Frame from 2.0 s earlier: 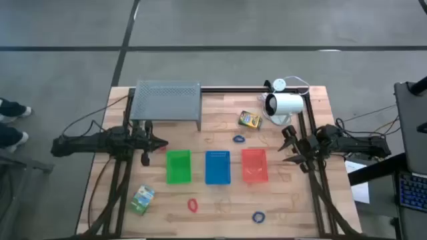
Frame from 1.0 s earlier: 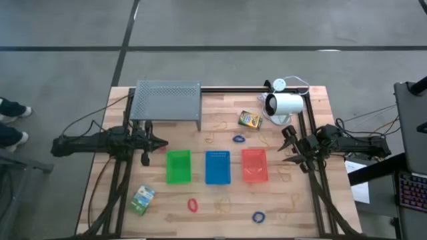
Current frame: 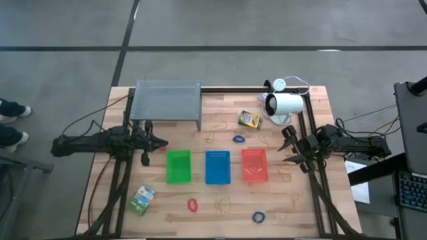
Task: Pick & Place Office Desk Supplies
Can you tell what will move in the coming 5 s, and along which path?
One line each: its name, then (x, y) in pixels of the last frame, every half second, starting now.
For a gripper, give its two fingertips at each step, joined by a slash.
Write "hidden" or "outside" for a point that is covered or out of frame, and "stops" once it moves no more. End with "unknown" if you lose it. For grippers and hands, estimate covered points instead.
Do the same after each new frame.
robot's right gripper: (282, 160)/(278, 151) (281, 160)/(278, 151) (282, 160)/(278, 151) (283, 160)/(278, 151) (277, 156)/(273, 147) (269, 141)/(268, 133) (259, 130)/(261, 123) (246, 121)/(248, 114) (233, 119)/(233, 112) (227, 123)/(226, 116) (226, 126)/(224, 120)

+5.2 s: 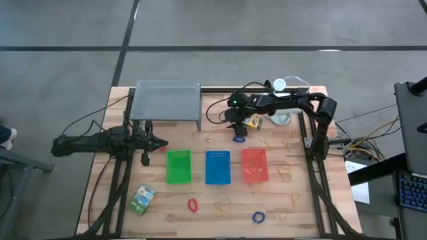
tan rubber band: (216, 132) (216, 132) (216, 132) (216, 132) (216, 132) (215, 131) (217, 127) (221, 123) (226, 125) (231, 130) (238, 139)
robot's right gripper: (227, 128)/(225, 122) (225, 130)/(223, 124) (226, 131)/(224, 126) (226, 129)/(225, 129) (226, 128)/(226, 128) (224, 124)/(224, 124) (222, 118)/(222, 118) (224, 112)/(224, 112) (229, 115)/(229, 115) (233, 120)/(233, 120) (240, 130)/(240, 130)

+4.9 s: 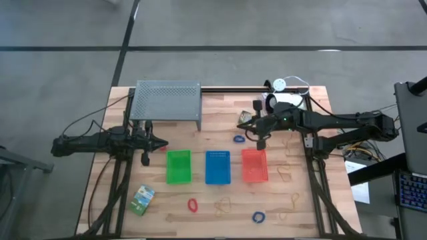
tan rubber band: (236, 136) (246, 150) (250, 155) (252, 159) (254, 163) stops
robot's right gripper: (237, 127)/(237, 127) (249, 142)/(249, 142) (254, 147)/(254, 147) (260, 148)/(260, 148) (264, 156)/(264, 156) (260, 161)/(260, 161) (258, 163)/(258, 163) (253, 163)/(253, 163) (253, 163)/(253, 162) (253, 165)/(253, 160) (257, 153)/(258, 150)

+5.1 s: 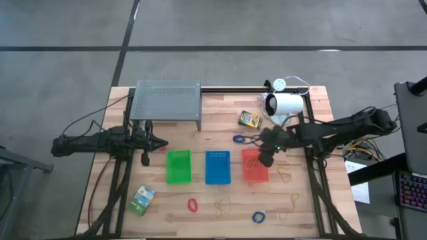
robot's right gripper: (259, 150)/(261, 147) (280, 143)/(283, 141) (286, 144)/(290, 143) (287, 146)/(290, 144) (286, 152)/(290, 151) (284, 153)/(287, 152) (285, 154)/(287, 154) (286, 155)/(286, 155) (288, 151)/(288, 151) (284, 144)/(284, 144) (274, 134)/(274, 134)

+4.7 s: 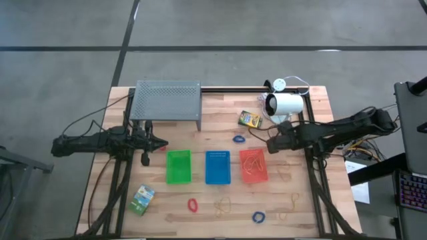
robot's right gripper: (281, 140)/(281, 140) (271, 132)/(271, 132) (266, 136)/(266, 136) (262, 152)/(262, 152) (258, 163)/(258, 163) (257, 165)/(257, 165) (257, 166)/(257, 166) (256, 164)/(256, 163) (254, 166)/(256, 161) (257, 152)/(259, 149) (274, 153)/(277, 151)

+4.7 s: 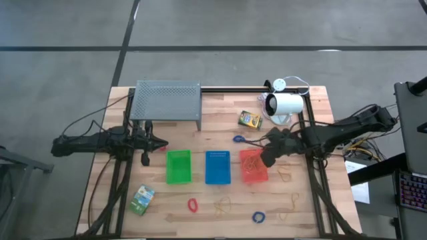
robot's right gripper: (263, 150)/(266, 147) (278, 158)/(282, 156) (279, 169)/(283, 168) (278, 175)/(282, 173) (278, 171)/(281, 170) (277, 170)/(280, 169) (277, 171)/(280, 170) (278, 170)/(278, 170) (280, 167)/(280, 167) (281, 158)/(281, 158) (279, 148)/(279, 148)

